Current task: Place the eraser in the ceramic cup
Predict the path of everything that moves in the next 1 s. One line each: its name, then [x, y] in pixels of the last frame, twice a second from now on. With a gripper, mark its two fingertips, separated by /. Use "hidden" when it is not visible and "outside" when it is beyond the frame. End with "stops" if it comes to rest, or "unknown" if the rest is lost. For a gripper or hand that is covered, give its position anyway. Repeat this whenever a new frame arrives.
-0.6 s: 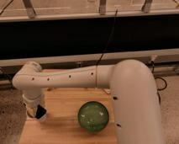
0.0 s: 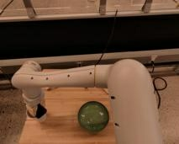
robot's right gripper: [48, 104]/[30, 122] [49, 104]/[31, 122] [51, 101]/[33, 119]

